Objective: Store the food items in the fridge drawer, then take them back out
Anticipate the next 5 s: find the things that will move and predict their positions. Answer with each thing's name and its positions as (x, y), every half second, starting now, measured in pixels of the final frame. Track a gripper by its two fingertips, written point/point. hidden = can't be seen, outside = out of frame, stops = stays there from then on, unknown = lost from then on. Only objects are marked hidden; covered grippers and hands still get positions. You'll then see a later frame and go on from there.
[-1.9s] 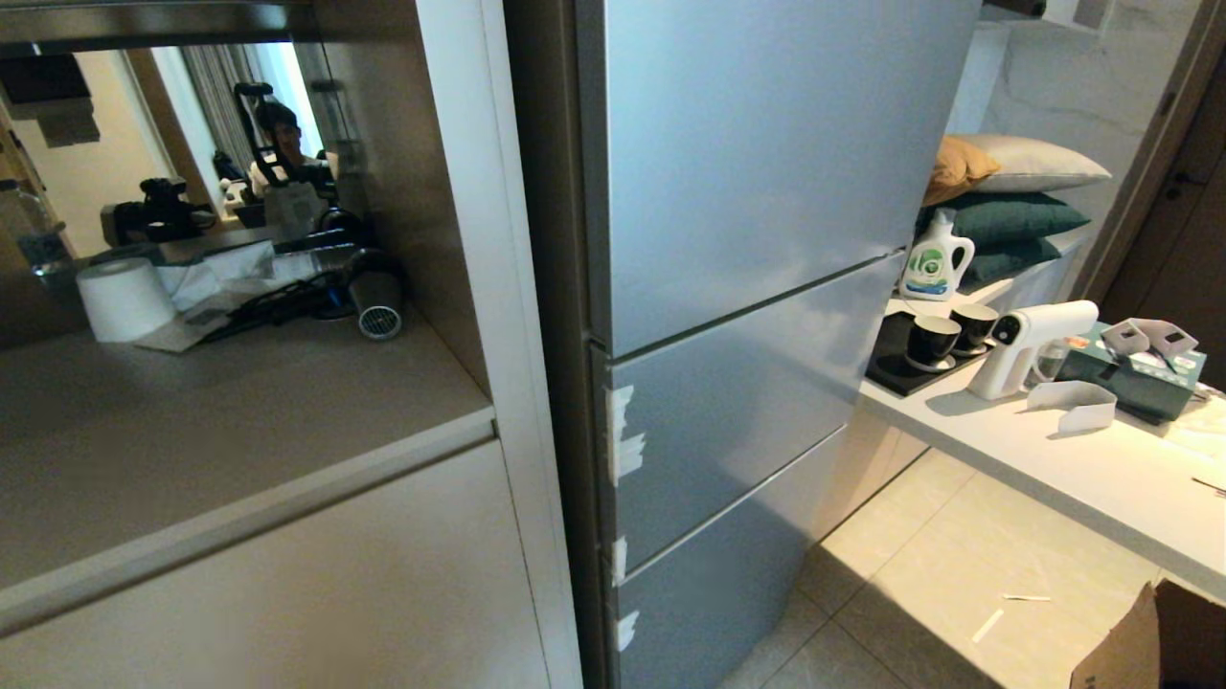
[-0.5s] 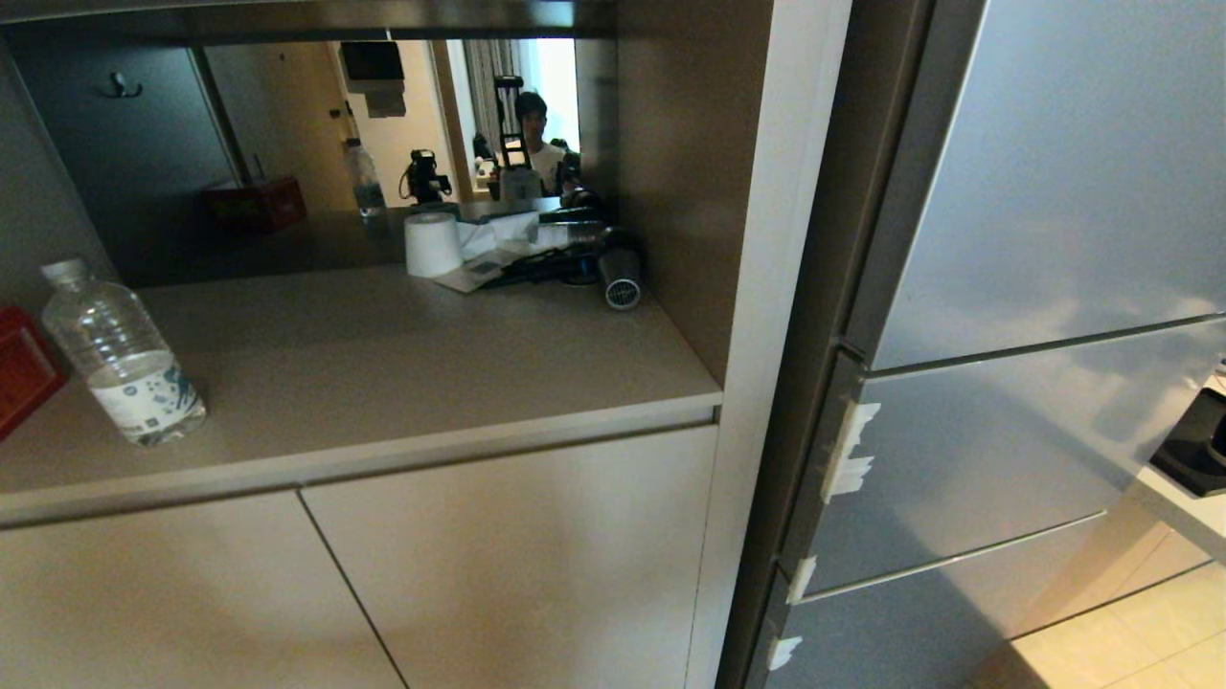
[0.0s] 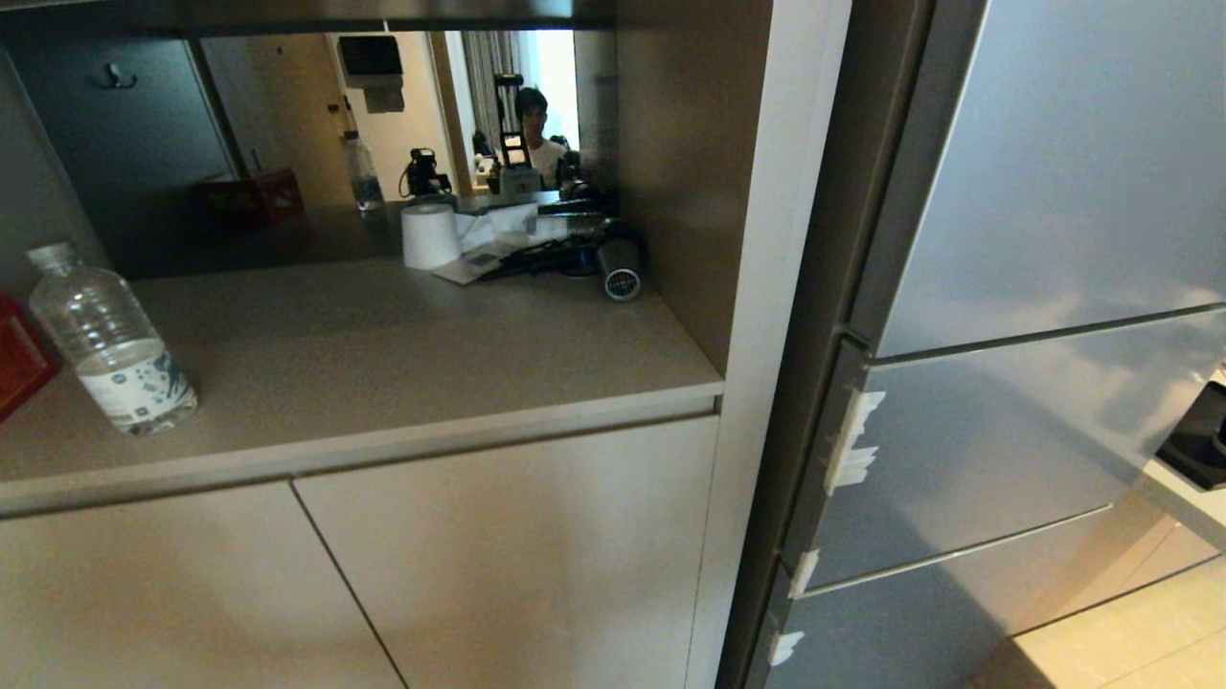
silver fridge door: (1011, 436) (1016, 422) (1021, 402) (1030, 370) (1038, 339) (1051, 267) (1063, 195) (1062, 184) (897, 169) (667, 168) (597, 171)

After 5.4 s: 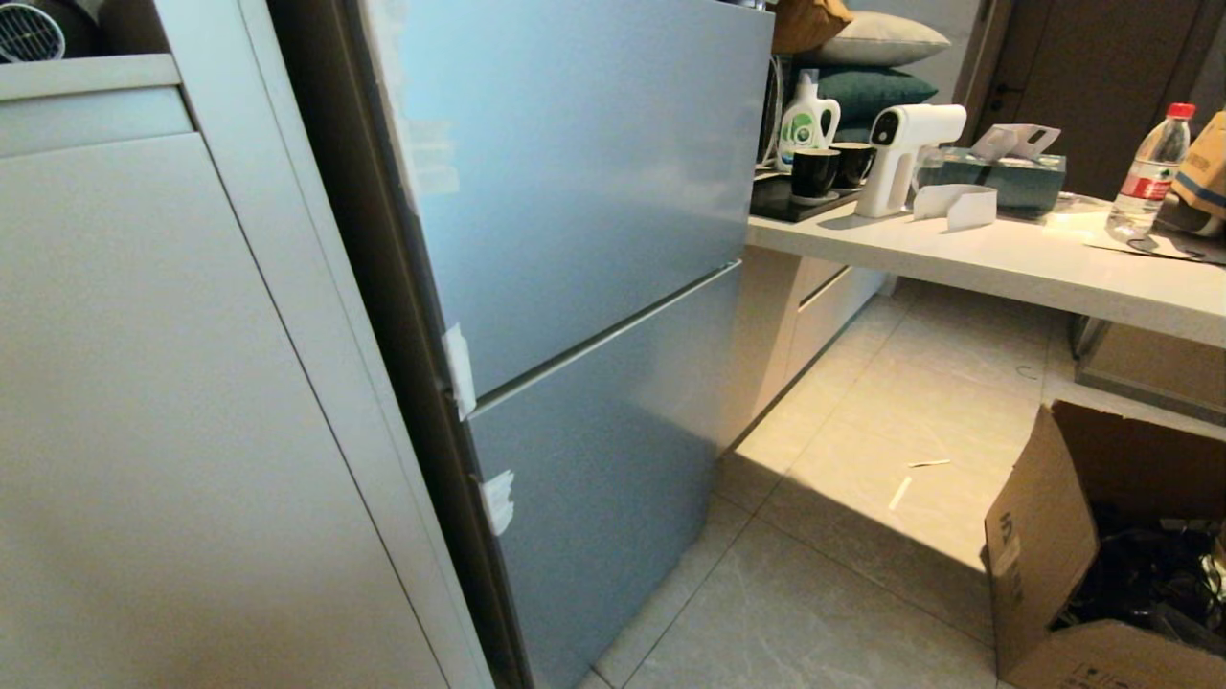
robot's left gripper: outside (210, 462)/(210, 465) (417, 196)/(421, 196) (399, 147)/(402, 147) (394, 119)/(398, 118) (386, 109)/(390, 108) (386, 108)/(390, 107) (374, 109)/(378, 108) (378, 109)/(382, 109) (387, 108)/(391, 107) (462, 110)/(466, 109)

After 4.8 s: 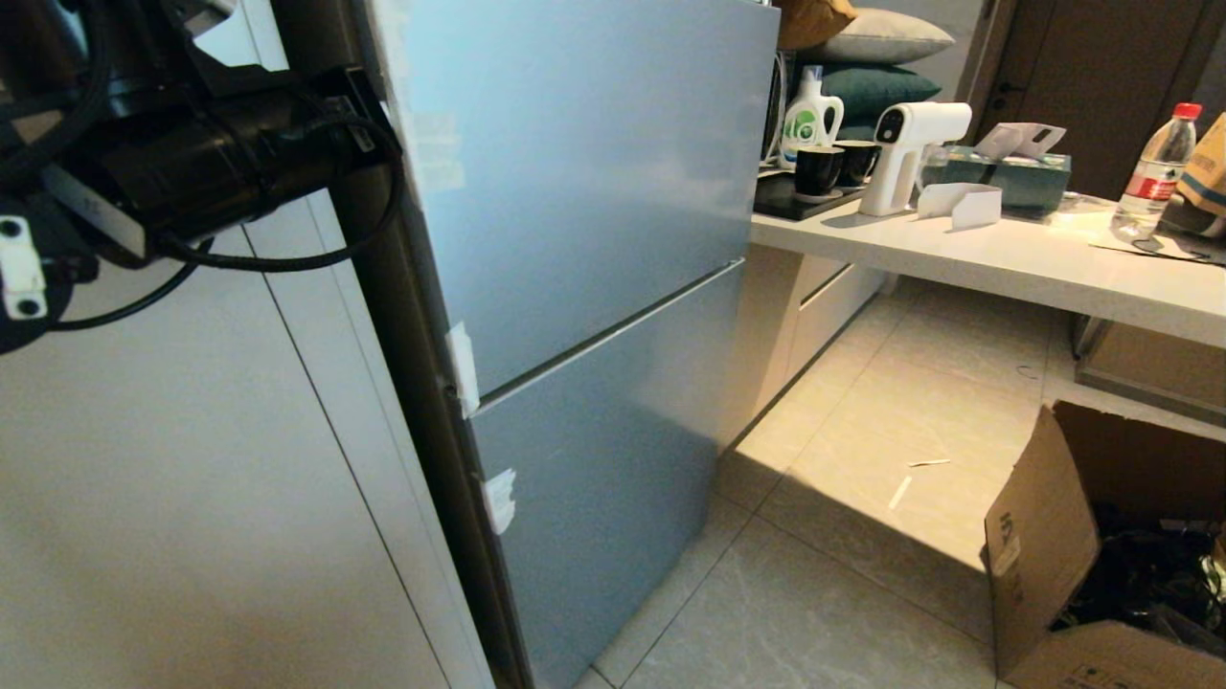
silver fridge door: (579, 174) (614, 178) (860, 201) (966, 189) (977, 168) (977, 168) (977, 174) (977, 177) (977, 178) (987, 180) (1038, 187)
clear plastic fridge drawer: hidden (563, 228) (563, 228) (563, 228) (563, 228) (563, 228) (563, 228) (563, 228) (563, 228) (578, 227) (655, 224)
robot's left gripper: (426, 98)/(430, 96) (506, 130)/(510, 129) (658, 200)/(663, 200) (552, 144)/(557, 143) (109, 257)/(113, 255) outside outside outside outside outside outside

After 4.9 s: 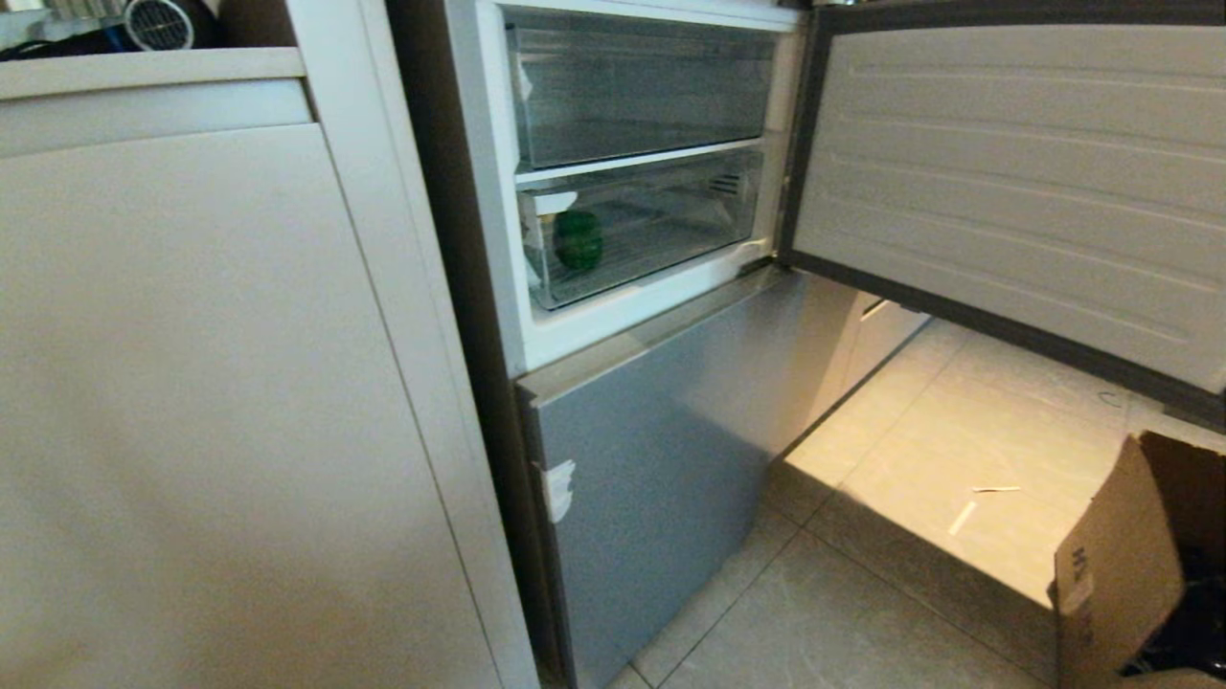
silver fridge door: (1029, 188) (1096, 186) (1119, 186) stops
clear plastic fridge drawer: (640, 224) (752, 224) (789, 224) stops
robot's right gripper: outside outside outside (1184, 470)/(1185, 470) (971, 332)/(973, 332) (780, 311)/(814, 295) (727, 287)/(784, 259) (727, 251)/(794, 223) (723, 229)/(792, 203) (711, 218)/(779, 199) (698, 219)/(765, 201)

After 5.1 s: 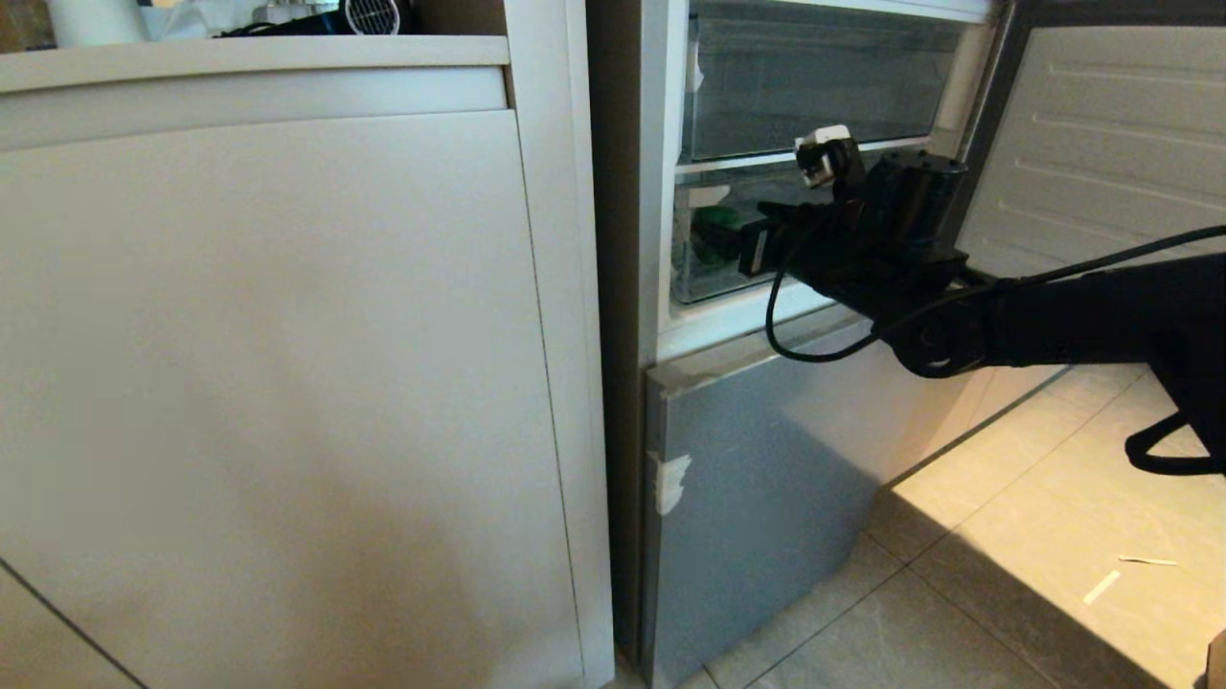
robot's right gripper: (696, 217)/(763, 200) (699, 214)/(768, 198) (673, 220)/(743, 204) (669, 218)/(740, 203) (678, 217)/(749, 203) (688, 216)/(760, 203) (695, 216)/(769, 204) (689, 227)/(763, 212) (682, 227)/(754, 211) (690, 227)/(743, 216) (699, 218)/(701, 218)

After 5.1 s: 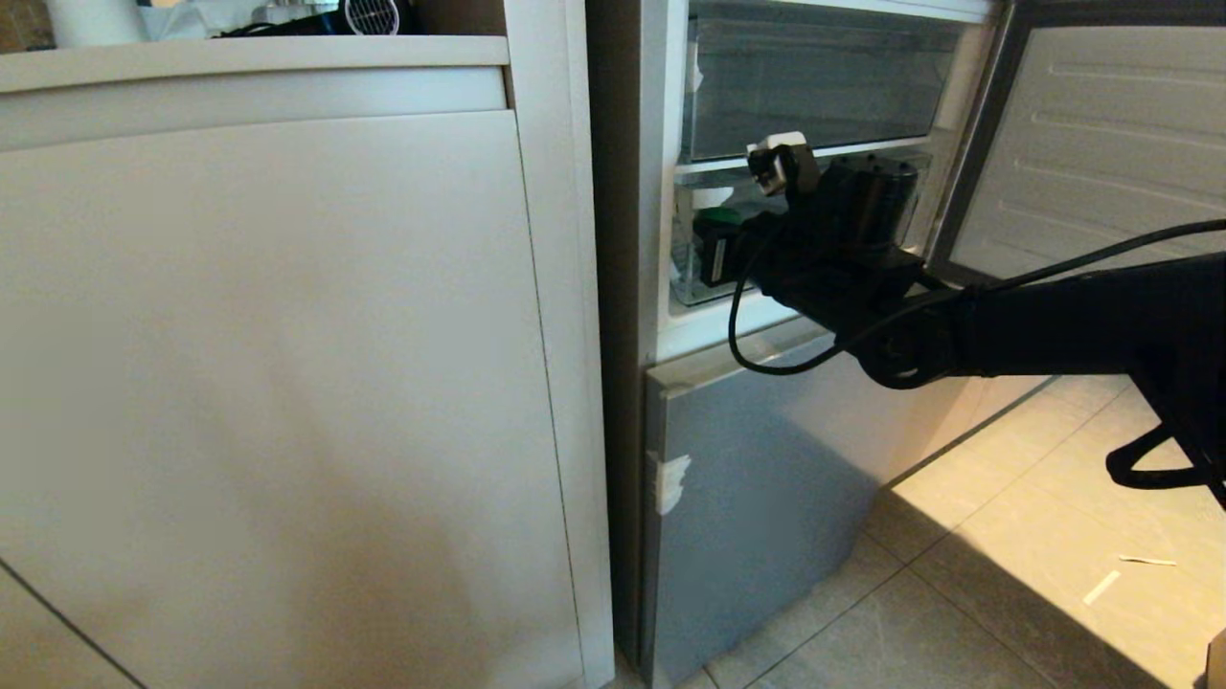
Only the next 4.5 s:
robot's right gripper: (696, 217)/(698, 217) (697, 231)/(699, 231) (692, 232)/(719, 225) (678, 229)/(734, 215) (670, 226)/(735, 211) (670, 223)/(733, 208) (692, 223)/(694, 222) (689, 221)/(691, 220) (695, 239)/(697, 239) (724, 223)/(726, 223)

